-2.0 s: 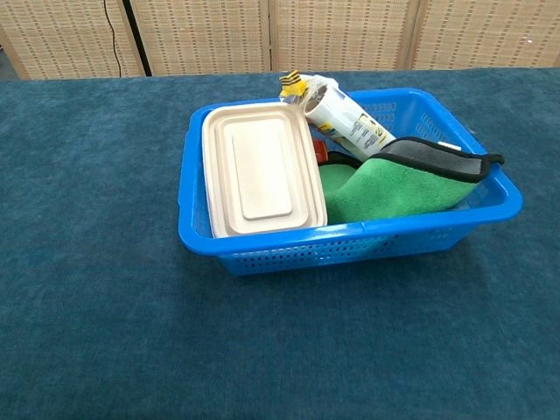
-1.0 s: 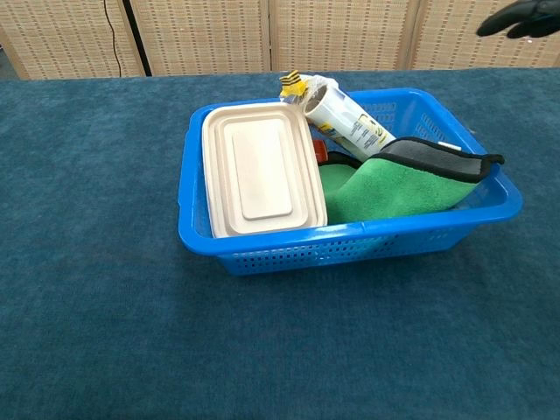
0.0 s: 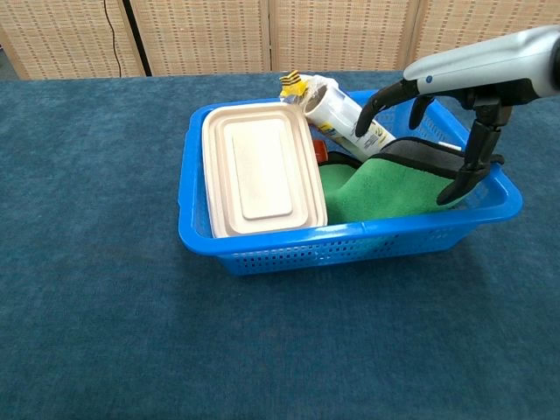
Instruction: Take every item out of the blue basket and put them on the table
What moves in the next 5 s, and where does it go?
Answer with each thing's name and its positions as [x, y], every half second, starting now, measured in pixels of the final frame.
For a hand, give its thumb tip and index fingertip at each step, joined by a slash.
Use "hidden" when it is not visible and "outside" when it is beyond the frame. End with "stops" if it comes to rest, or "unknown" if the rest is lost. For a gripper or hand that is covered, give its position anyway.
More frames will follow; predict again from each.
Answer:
green cloth: [401, 184] [401, 186] [387, 171] [404, 74] [402, 26] [473, 28] [456, 106] [451, 105] [451, 105] hidden [451, 105]
light blue speaker box: [440, 182] [441, 184] [439, 190] [416, 199] [410, 198] stops
right robot hand: [440, 201]/[360, 134] [442, 207]/[380, 163] [405, 154]/[372, 127] outside outside outside outside [451, 82]/[462, 5] [371, 127]/[368, 29] [343, 143]/[339, 43] [327, 153]/[326, 57]

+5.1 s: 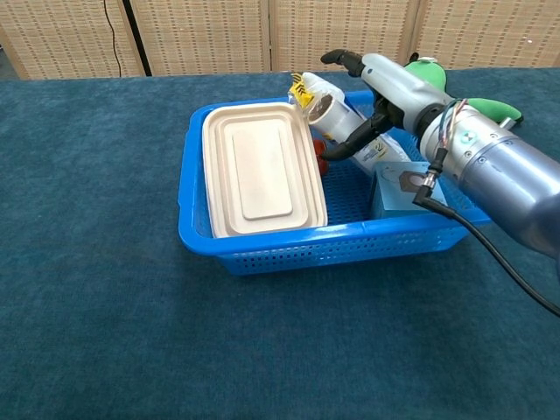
plastic-wrapped white rolls: [354, 132] [357, 131] [367, 45] [514, 2] [514, 66] [492, 136] [490, 140] stops
beige lidded food container: [263, 172] [263, 172] [267, 172] [267, 172] [267, 172] [252, 172] [272, 176] stops
light blue speaker box: [408, 198] [408, 198] [404, 199] [404, 199] [404, 199] [396, 187] [383, 203] stops
blue plastic basket: [342, 179] [342, 179] [342, 179] [342, 179] [342, 179] [333, 171] [336, 182] stops
left robot hand: outside outside outside outside outside outside outside [0, 83]/[37, 0] [113, 114]/[189, 22] [192, 137]/[249, 58] [245, 167]/[289, 92]
right robot hand: [324, 155]/[323, 60] [327, 142]/[331, 81] [333, 23]/[337, 0] outside [478, 70]/[479, 18] [452, 96]/[413, 14] [529, 54]/[556, 0] outside outside outside outside

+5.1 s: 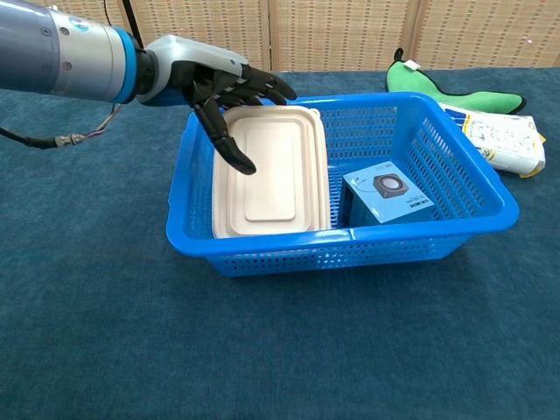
beige lidded food container: [271, 177] [270, 178] [279, 126] [191, 59] [86, 102] [98, 136] [96, 140] [96, 140] hidden [96, 140] [96, 140]
light blue speaker box: [384, 201] [385, 202] [385, 203] [385, 203] [385, 203] [385, 203] [385, 203] [385, 203] [385, 203] [392, 199] [378, 131]
left robot hand: [252, 171]/[294, 96] [267, 133]/[292, 104] [266, 53]/[287, 35] [169, 11]/[194, 5] [70, 37]/[96, 16] [104, 65]/[157, 1] [213, 164]/[297, 65] [296, 207]/[374, 118] [333, 229]/[406, 150] [360, 222]/[416, 162] [348, 143]/[393, 88]

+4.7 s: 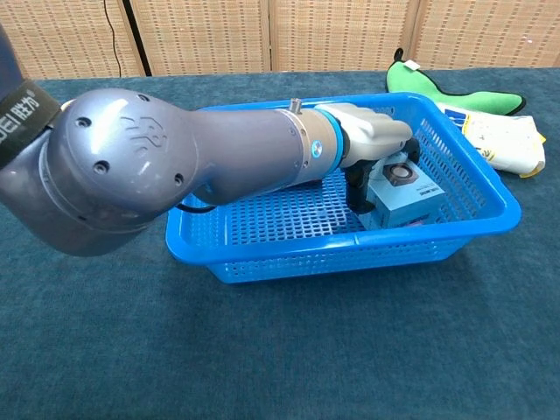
light blue speaker box: [398, 195] [332, 83] [195, 27] [231, 86] [245, 98] stops
orange soda can: [273, 167] [273, 167] [273, 167] [273, 167] [273, 167] [273, 167] [273, 167] [273, 167] [273, 167] [273, 173] [285, 209]
left robot hand: [371, 207]/[414, 160] [302, 95]/[346, 42] [168, 34]/[206, 0] [185, 62]/[231, 0] [223, 82]/[280, 20] [245, 191]/[301, 104] [271, 208]/[317, 125] [286, 214]/[329, 131] [277, 195]/[315, 117] [268, 227]/[311, 152] [271, 215]/[323, 129]

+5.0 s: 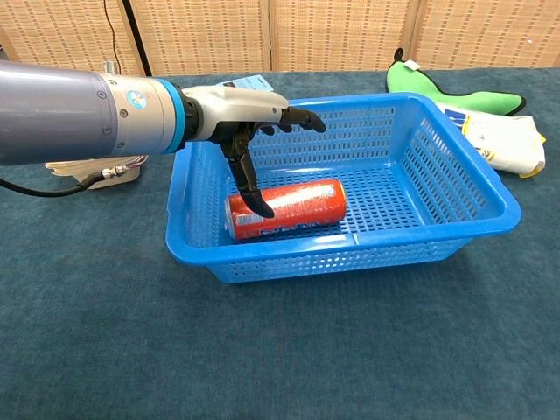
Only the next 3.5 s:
orange soda can: [285, 209] [294, 228] [294, 228] [305, 186] [258, 135] [121, 132] [109, 200] [111, 222]
left robot hand: [271, 215]/[323, 129] [274, 241]/[318, 159] [265, 254]/[324, 179] [288, 211]/[327, 147] [246, 159]/[277, 99] [109, 158]/[146, 95] [86, 226]/[130, 143] [18, 195]/[53, 85]

